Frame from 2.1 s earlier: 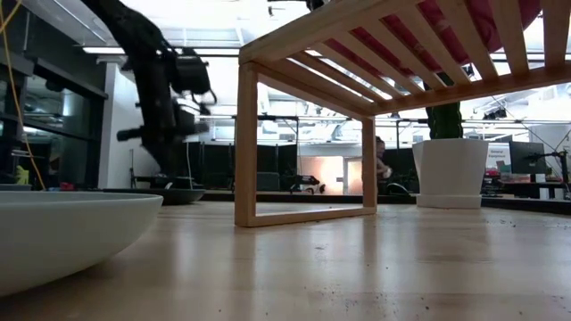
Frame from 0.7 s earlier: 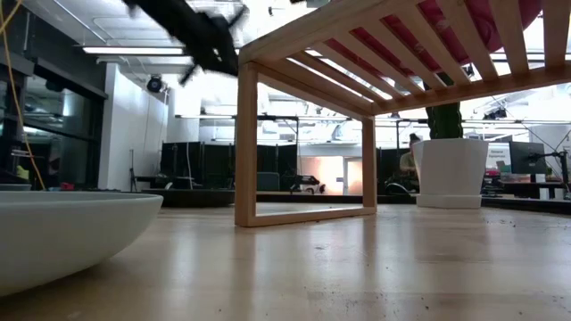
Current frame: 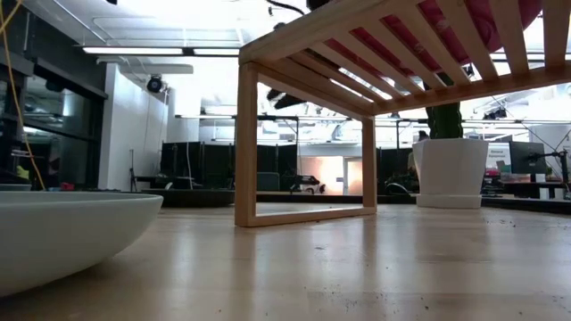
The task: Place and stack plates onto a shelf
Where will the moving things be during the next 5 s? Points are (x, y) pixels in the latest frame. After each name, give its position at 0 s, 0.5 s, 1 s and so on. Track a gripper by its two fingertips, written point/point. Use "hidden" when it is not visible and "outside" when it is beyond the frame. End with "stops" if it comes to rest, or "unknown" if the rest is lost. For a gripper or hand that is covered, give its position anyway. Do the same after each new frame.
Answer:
dark plate: (198, 198) (198, 198) (198, 198) (198, 198) (211, 177) (232, 132) (252, 84) hidden hidden hidden hidden
robot's right gripper: (269, 104)/(276, 110) (232, 155)/(253, 166) (232, 196)/(255, 200) (241, 199)/(249, 199) (245, 186)/(245, 186) (259, 105)/(259, 105) (308, 15)/(308, 15) outside outside outside outside

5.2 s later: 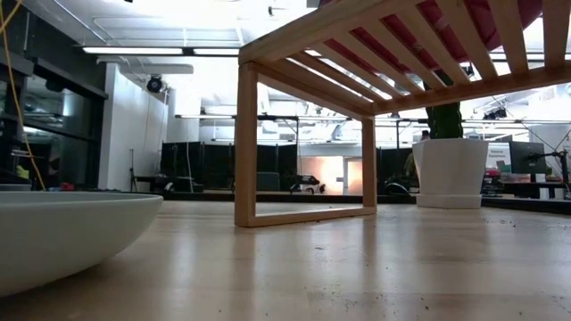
grey-green plate: (4, 193) (4, 193) (4, 193) (4, 193) (4, 193) (4, 193) (4, 193) (16, 191) (31, 187) (112, 86) hidden
white plate: (40, 237) (40, 237) (40, 237) (40, 237) (40, 237) (40, 237) (40, 237) (57, 243) (78, 250) stops
robot's left gripper: outside outside outside outside (180, 28)/(178, 2) (71, 150)/(30, 141) (49, 197)/outside (39, 215)/outside (51, 195)/(49, 195) (120, 112)/(120, 112) outside

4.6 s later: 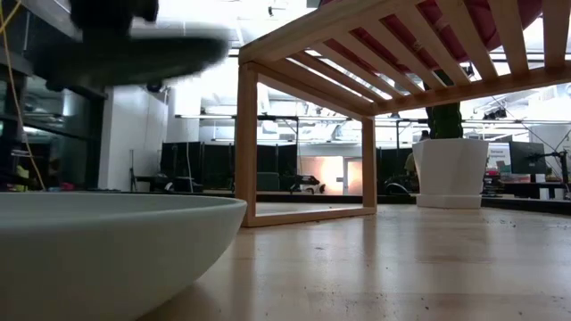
robot's left gripper: (134, 81)/(134, 81) outside outside outside outside outside outside outside outside outside outside

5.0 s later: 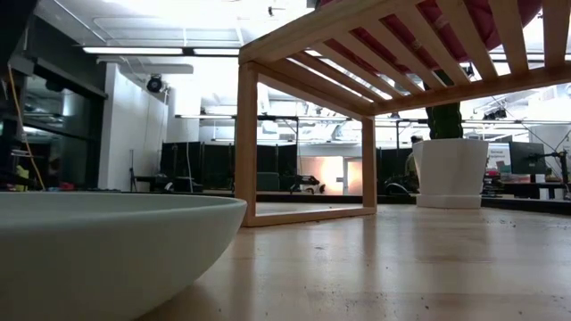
white plate: (82, 251) (82, 251) (82, 251) (82, 251) (82, 251) (82, 251) (88, 127) (94, 2) hidden hidden hidden
robot's left gripper: outside outside outside (69, 96)/(77, 49) (20, 184)/(32, 154) outside outside outside outside (341, 0)/outside (343, 6)/(344, 5)

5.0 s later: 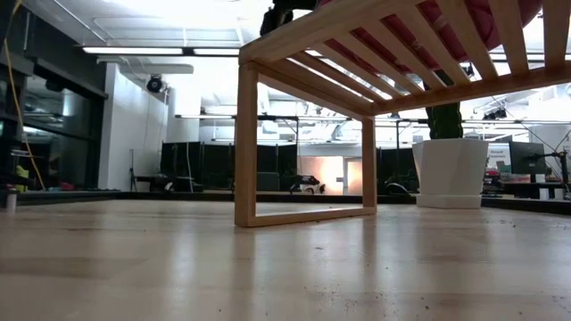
robot's left gripper: (343, 6)/(343, 5) (339, 22)/(340, 20) (337, 22)/(343, 11) outside outside outside outside outside outside outside (148, 22)/(148, 22)

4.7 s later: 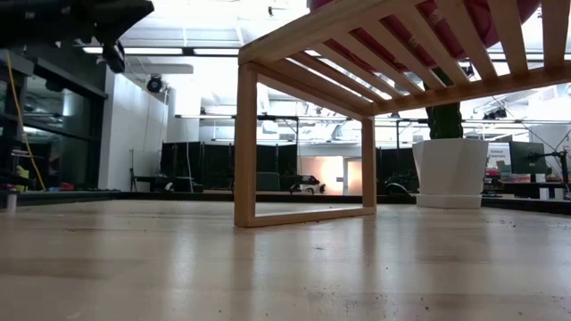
robot's left gripper: (153, 3)/(153, 3) (148, 28)/(148, 28) (146, 43)/(146, 43) (143, 56)/(143, 56) stops
robot's right gripper: outside outside outside outside outside outside outside (465, 16)/(465, 16) (458, 43)/(458, 43) (453, 55)/(453, 55) (453, 83)/(453, 83)

